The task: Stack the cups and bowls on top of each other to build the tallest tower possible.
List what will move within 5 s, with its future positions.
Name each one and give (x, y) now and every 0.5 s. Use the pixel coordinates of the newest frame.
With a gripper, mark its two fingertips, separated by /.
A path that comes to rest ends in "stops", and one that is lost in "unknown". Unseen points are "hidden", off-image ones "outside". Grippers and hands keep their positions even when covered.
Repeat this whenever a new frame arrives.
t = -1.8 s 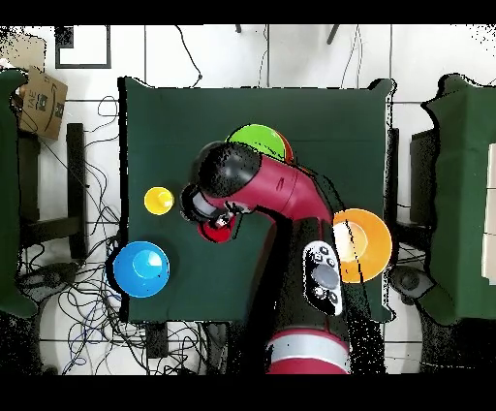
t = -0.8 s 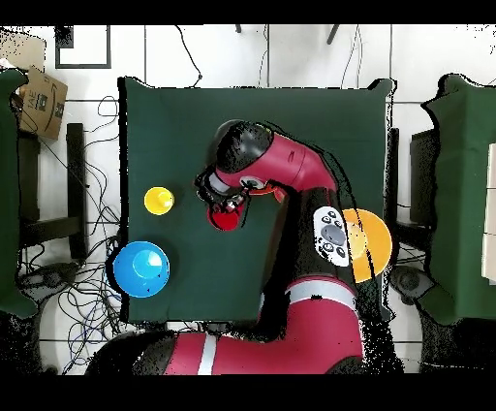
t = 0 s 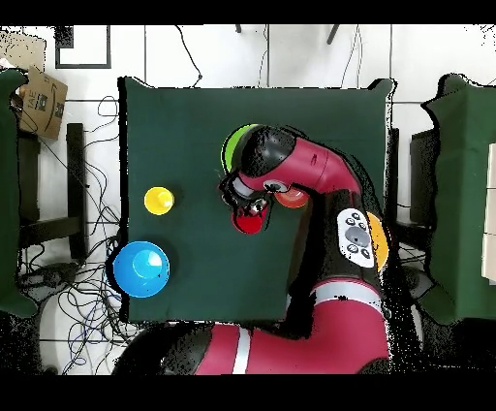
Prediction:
red cup: (249, 218) (247, 219) (243, 227) (239, 229) (236, 227) (236, 225) (240, 221) (243, 215) stops
large green bowl: (253, 154) (253, 154) (253, 154) hidden hidden hidden (253, 154) (252, 153) (236, 128) (226, 109) (227, 108)
gripper: (237, 210)/(237, 210) (235, 212)/(235, 212) (230, 220)/(230, 220) (228, 222)/(228, 222) (224, 221)/(224, 221) (224, 219)/(224, 219) (228, 214)/(228, 214) (233, 206)/(233, 206) stops

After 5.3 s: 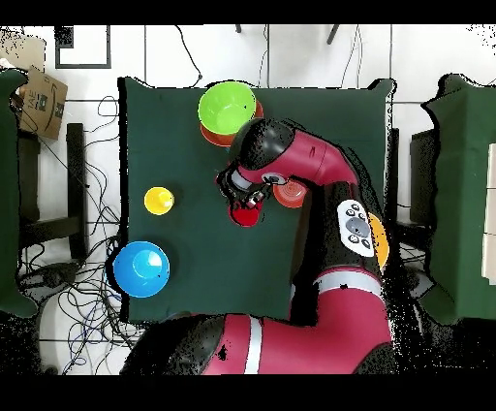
red cup: (245, 211) (245, 211) (245, 211) (258, 216) (269, 220) (270, 220) (273, 219) (268, 214) stops
gripper: (233, 203)/(233, 203) (233, 204)/(233, 204) (234, 204)/(234, 204) (248, 209)/(248, 209) (259, 213)/(259, 213) (260, 214)/(260, 214) (261, 213)/(261, 213) (268, 200)/(280, 210) (274, 197)/(286, 206) (277, 192)/(289, 201) (278, 190)/(290, 199)

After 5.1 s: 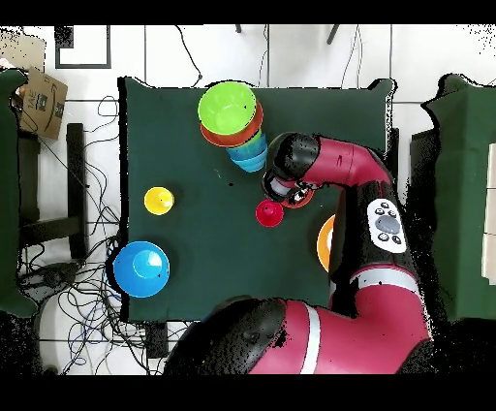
gripper: (278, 190)/(290, 199) (278, 184)/(290, 192) (275, 174)/(287, 183) (267, 155)/(280, 165) (248, 151)/(262, 161) (239, 148)/(252, 158) (233, 149)/(246, 159) (229, 142)/(242, 152) (225, 136)/(238, 146) (226, 138)/(239, 148) (227, 131)/(240, 141)

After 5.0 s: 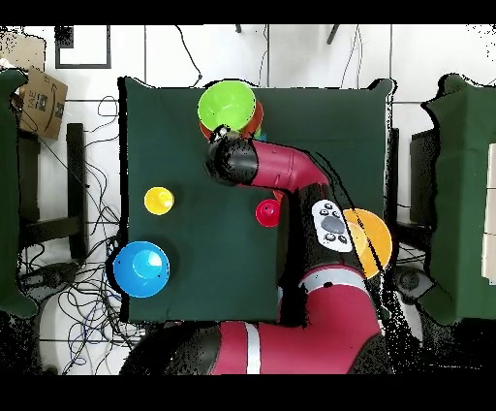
large green bowl: (226, 106) (228, 103) (227, 103) (226, 101) (227, 101) (230, 113) (228, 134) (225, 140) stops
large red bowl: (232, 119) (232, 116) (231, 115) (230, 113) (232, 110) (233, 114) (227, 128) (225, 144) stops
small green bowl: (244, 139) (244, 136) (244, 136) (245, 135) (247, 138) (247, 145) hidden (235, 212) (236, 224) hidden (235, 223)
small blue bowl: (247, 147) (247, 143) (247, 143) (248, 142) (248, 147) (248, 153) hidden (243, 209) (240, 216) hidden hidden
light blue cup: hidden hidden hidden hidden hidden hidden (249, 184) (252, 202) hidden hidden hidden
gripper: (227, 132)/(240, 142) (228, 123)/(240, 133) (228, 123)/(240, 133) (226, 119)/(239, 128) (229, 121)/(241, 130) (234, 134)/(245, 142) (232, 156)/(244, 165) (227, 194)/(239, 203) (223, 215)/(236, 224) (223, 221)/(235, 230) (224, 217)/(236, 226)

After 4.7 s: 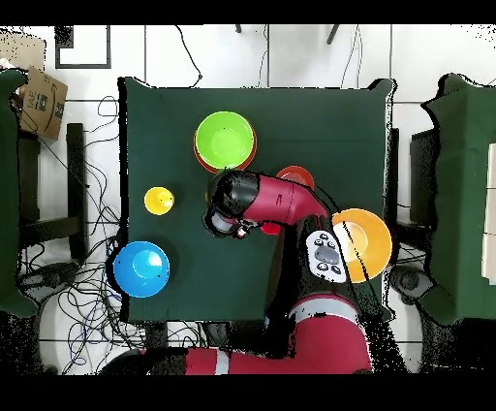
small green bowl: hidden (235, 223) hidden hidden (231, 221) (229, 221) (224, 220) (220, 216) (216, 211) (205, 207) (202, 198)
small blue bowl: hidden hidden hidden hidden hidden hidden (231, 213) (228, 210) (224, 207) (214, 203) (212, 197)
light blue cup: hidden hidden hidden (246, 202) hidden hidden (243, 201) (240, 199) (237, 198) (229, 200) (223, 224)
gripper: (223, 222)/(235, 231) (225, 212)/(237, 221) (225, 213)/(236, 221) (220, 218)/(231, 227) (234, 216)/(246, 224) (267, 201)/(280, 210) (292, 192)/(306, 201) (289, 182)/(302, 190) (266, 174)/(279, 182) (242, 188)/(252, 197) (238, 205)/(248, 215)

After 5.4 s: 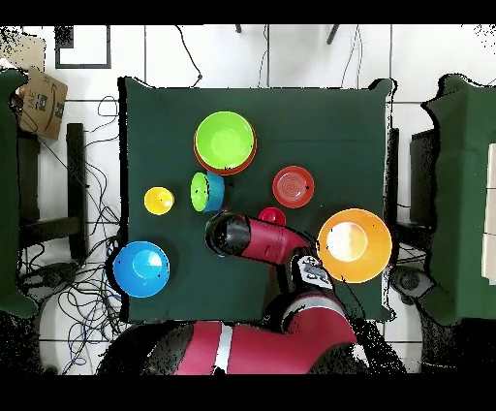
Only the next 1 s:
gripper: (225, 221)/(235, 232) (209, 227)/(219, 239) (220, 225)/(231, 236)

